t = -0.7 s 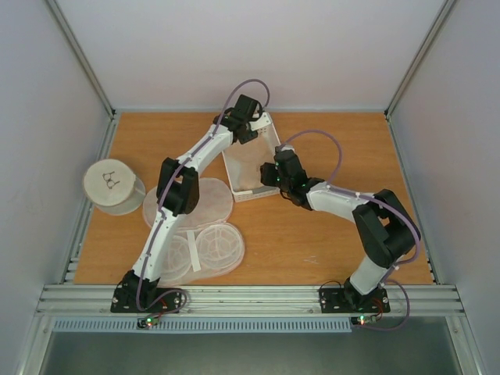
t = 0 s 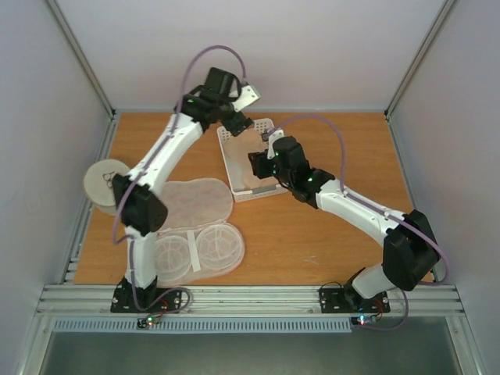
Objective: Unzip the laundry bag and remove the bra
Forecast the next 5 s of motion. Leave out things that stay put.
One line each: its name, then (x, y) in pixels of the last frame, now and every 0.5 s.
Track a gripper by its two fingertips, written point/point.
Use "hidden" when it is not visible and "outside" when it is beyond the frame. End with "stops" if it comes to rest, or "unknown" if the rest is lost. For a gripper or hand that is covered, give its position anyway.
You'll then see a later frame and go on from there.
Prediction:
pink patterned mesh laundry bag: (191, 230) (191, 230) (191, 230) (193, 232) (192, 228) (183, 214) (181, 216) (182, 225) stops
robot's left gripper: (231, 97)/(248, 123) (161, 152)/(181, 161) (151, 185)/(171, 191) (157, 187)/(167, 192) (163, 188)/(163, 188) (144, 163)/(144, 163) (151, 208)/(151, 208) (158, 243)/(158, 243) (152, 240)/(156, 266) (149, 208)/(166, 232) (138, 188)/(166, 194)
robot's right gripper: (248, 148)/(264, 147) (222, 183)/(236, 175) (220, 190)/(235, 182) (220, 192)/(235, 184) (221, 197)/(236, 188) (220, 216)/(233, 207) (217, 219)/(230, 211) (218, 218)/(230, 209) (218, 218)/(231, 209) (220, 207)/(244, 191) (288, 160)/(318, 158)

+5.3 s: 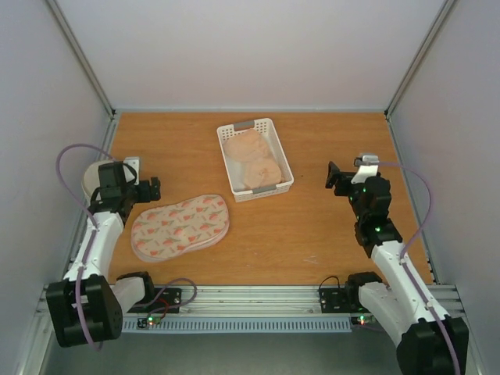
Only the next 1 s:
robot's right gripper: (333, 156)/(361, 161) (342, 164)/(369, 170) (339, 167)/(366, 171)

